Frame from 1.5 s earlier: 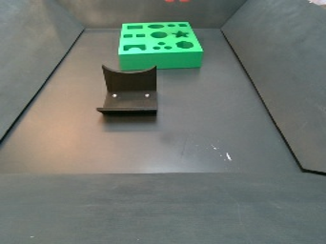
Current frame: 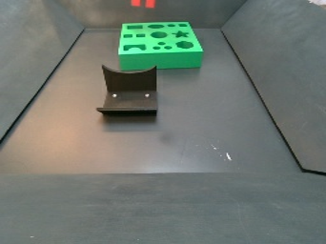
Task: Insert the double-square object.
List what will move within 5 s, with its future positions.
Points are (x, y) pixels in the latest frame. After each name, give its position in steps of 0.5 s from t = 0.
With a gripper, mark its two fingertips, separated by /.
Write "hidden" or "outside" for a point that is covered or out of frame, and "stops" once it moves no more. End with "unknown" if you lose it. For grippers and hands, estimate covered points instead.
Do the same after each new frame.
red double-square peg: (144, 3) (145, 8) (146, 11) (141, 12) (137, 14) (134, 14) (130, 14) (129, 14) (131, 15) (132, 15) (134, 16)

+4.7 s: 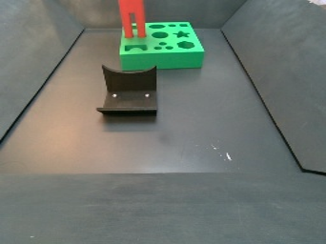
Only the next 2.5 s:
red double-square peg: (132, 15) (135, 17) (137, 17) (139, 17) (140, 17) (142, 18)
green shape-sorting block: (160, 45) (164, 47) (165, 48) (167, 48) stops
robot gripper: outside (119, 6)/(146, 4) (122, 9)/(149, 7) (124, 10)/(151, 8) (125, 11)/(152, 9) (128, 13)/(154, 12)

